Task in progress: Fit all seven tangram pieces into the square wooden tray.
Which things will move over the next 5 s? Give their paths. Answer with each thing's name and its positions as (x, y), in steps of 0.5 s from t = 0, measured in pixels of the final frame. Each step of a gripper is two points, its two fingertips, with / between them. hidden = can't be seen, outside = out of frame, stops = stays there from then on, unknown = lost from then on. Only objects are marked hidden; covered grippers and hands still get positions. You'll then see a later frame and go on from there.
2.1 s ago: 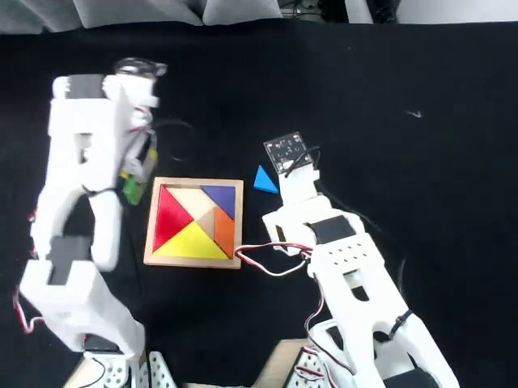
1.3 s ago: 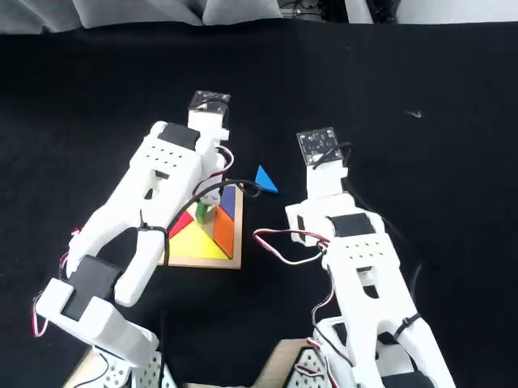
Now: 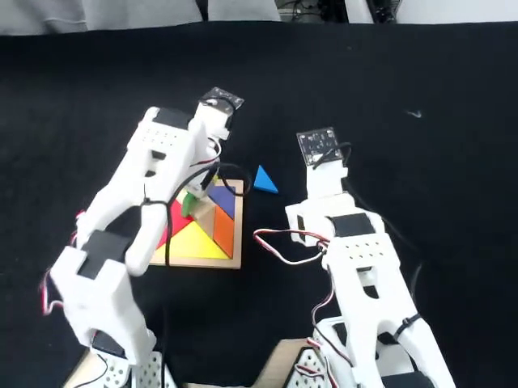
green square piece: (189, 205) (199, 209) (207, 213) hidden (202, 211) (197, 203) stops
left gripper: (184, 201)/(195, 206) (192, 200)/(206, 208) (202, 204)/(217, 214) (211, 225)/(220, 232) (200, 217)/(209, 224) (185, 209)/(194, 215) (175, 196)/(184, 201) (186, 200)/(196, 205) (141, 158)/(153, 161) (85, 218)/(97, 217) (94, 240)/(105, 236)
right gripper: (304, 225)/(314, 223) (304, 225)/(314, 223) (304, 225)/(314, 223) (304, 225)/(314, 223) (304, 225)/(314, 223) (304, 225)/(314, 223) (304, 225)/(314, 223) (304, 225)/(314, 223) (303, 224)/(316, 221) (273, 217)/(294, 207) (260, 191)/(281, 182)

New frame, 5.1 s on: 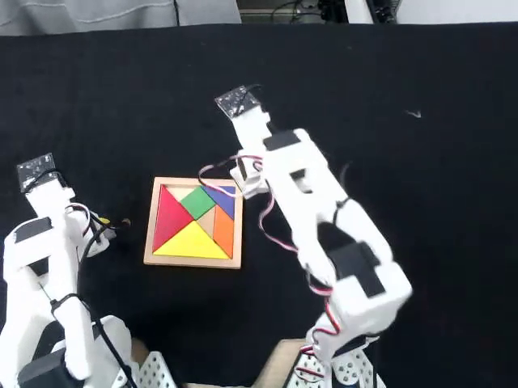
light blue triangle piece: hidden hidden (264, 181) hidden hidden hidden hidden hidden hidden (180, 191) (180, 191)
left gripper: (96, 245)/(106, 240) (96, 246)/(106, 241) (96, 246)/(107, 241) (86, 253)/(96, 248) (68, 264)/(78, 257) (65, 266)/(74, 259) (65, 266)/(74, 259) (65, 266)/(74, 259) (65, 266)/(74, 259) (54, 240)/(75, 231) (38, 117)/(84, 110)
right gripper: (257, 186)/(278, 177) (258, 185)/(276, 177) (259, 185)/(273, 178) (235, 190)/(245, 182) (196, 201)/(199, 190) (183, 202)/(186, 190) (180, 199)/(182, 187) (174, 194)/(179, 183) (175, 196)/(181, 185) (226, 147)/(235, 140) (308, 77)/(320, 73)

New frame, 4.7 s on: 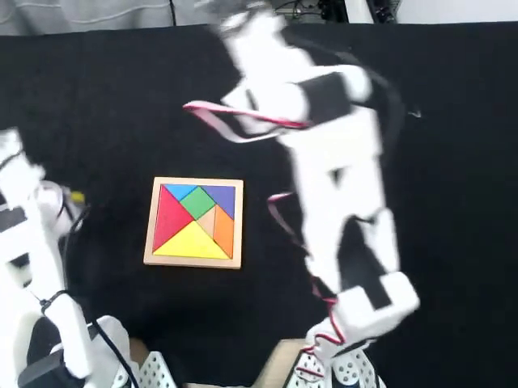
left gripper: (47, 222)/(76, 212) (32, 47)/(90, 42) (44, 95)/(103, 92) (56, 143)/(117, 142) (74, 169)/(129, 167) (96, 179)/(139, 173) (111, 218)/(152, 211) (124, 264)/(168, 257) (124, 264)/(168, 257) (125, 264)/(169, 258) (123, 264)/(140, 259)
right gripper: (261, 116)/(272, 112) (340, 52)/(351, 47) (353, 109)/(363, 106) (366, 167)/(376, 164) (357, 189)/(366, 188) (324, 187)/(331, 186) (316, 226)/(323, 225) (325, 263)/(333, 262) stops

